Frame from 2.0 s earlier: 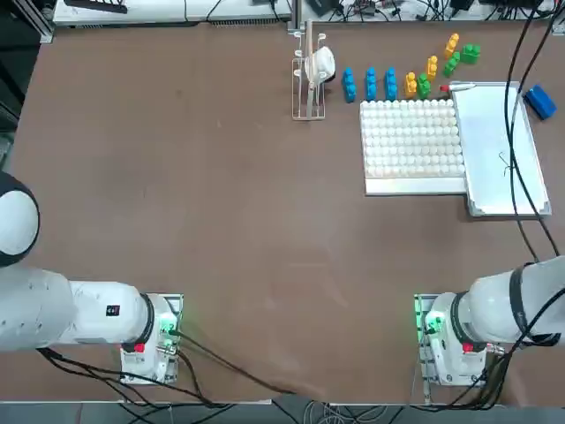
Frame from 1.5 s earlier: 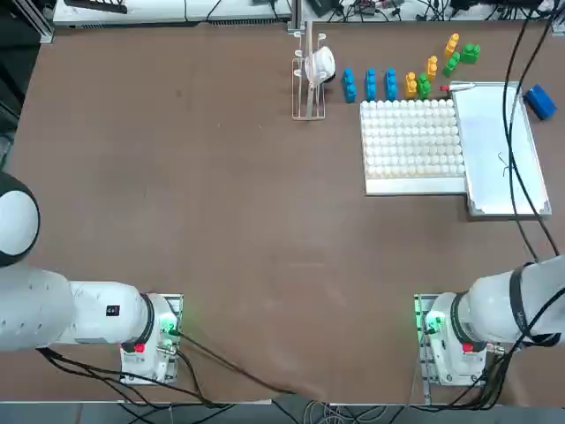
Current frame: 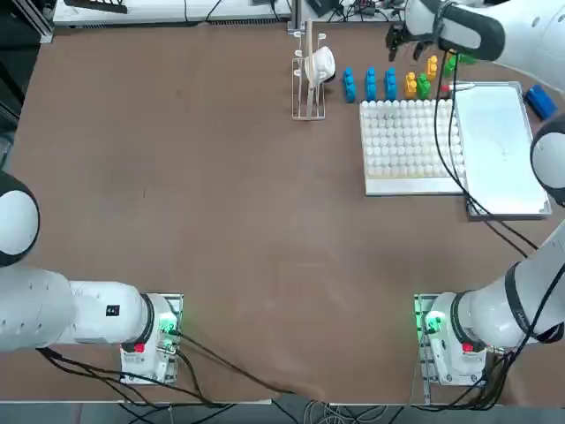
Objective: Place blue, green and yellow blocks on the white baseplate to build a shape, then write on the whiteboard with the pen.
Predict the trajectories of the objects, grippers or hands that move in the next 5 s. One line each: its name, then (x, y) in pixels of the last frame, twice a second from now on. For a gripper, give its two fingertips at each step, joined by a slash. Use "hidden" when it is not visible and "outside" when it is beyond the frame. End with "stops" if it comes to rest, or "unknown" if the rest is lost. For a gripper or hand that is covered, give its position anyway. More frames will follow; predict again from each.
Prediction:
right gripper: (391, 60)/(415, 60) (379, 65)/(403, 66) (367, 71)/(391, 72) (365, 72)/(388, 73) (363, 73)/(387, 74) (362, 74)/(386, 75) (361, 75)/(385, 76) (361, 77)/(384, 77) (361, 78)/(384, 79) (363, 80)/(383, 81) (365, 83)/(378, 83)

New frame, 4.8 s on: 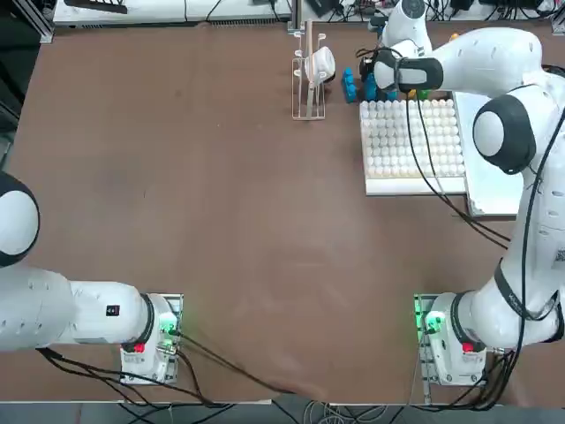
blue block: (371, 84) (371, 84) (372, 84) (378, 79) (389, 68) (402, 63) (415, 76) (429, 90) (438, 102) (434, 110) (430, 119)
right gripper: (364, 82)/(380, 82) (365, 83)/(377, 83) (367, 83)/(377, 83) (372, 75)/(383, 75) (382, 61)/(393, 62) (394, 58)/(406, 57) (408, 73)/(418, 70) (422, 87)/(431, 83) (432, 101)/(439, 95) (430, 111)/(434, 104) (428, 120)/(430, 113)

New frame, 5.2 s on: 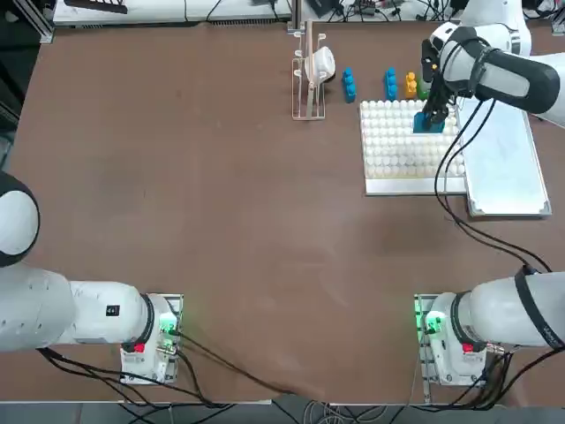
blue block: (428, 123) (426, 129) (424, 136) (422, 149) (422, 154) (422, 157) (420, 160) (417, 163) (416, 167) stops
right gripper: (426, 125)/(427, 117) (426, 133)/(426, 125) (426, 140)/(424, 132) (425, 154)/(422, 143) (425, 159)/(422, 148) (424, 162)/(421, 150) (421, 165)/(419, 153) (418, 169)/(415, 156) (416, 172)/(414, 159) stops

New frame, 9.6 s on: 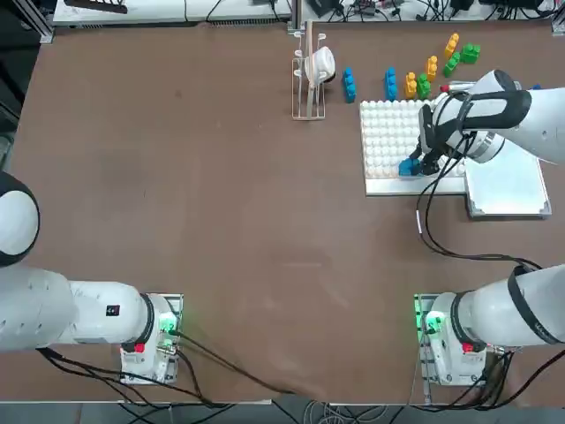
right gripper: (412, 172)/(411, 159) (412, 172)/(411, 158) (418, 178)/(417, 155) (418, 174)/(416, 148) (416, 168)/(416, 141) (413, 154)/(418, 130) (411, 134)/(420, 116) (411, 119)/(424, 108) (412, 104)/(428, 100) (413, 89)/(433, 92) (409, 83)/(429, 85)

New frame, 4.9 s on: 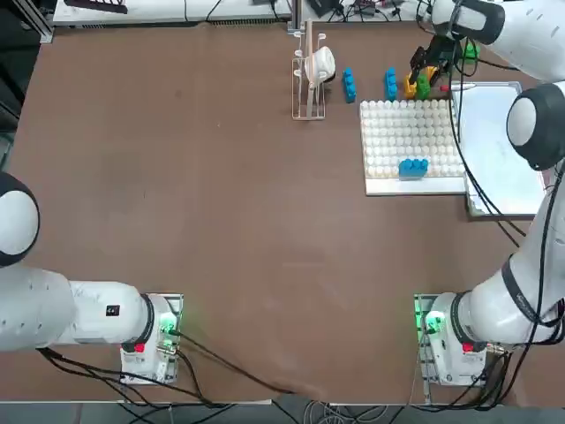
right gripper: (411, 83)/(431, 86) (406, 81)/(426, 84) (402, 85)/(421, 86) (400, 85)/(419, 86) (400, 86)/(418, 87) (400, 86)/(418, 87) (401, 87)/(418, 87) (403, 87)/(416, 87) (403, 87)/(415, 87) (404, 83)/(417, 84) (408, 91)/(420, 89)

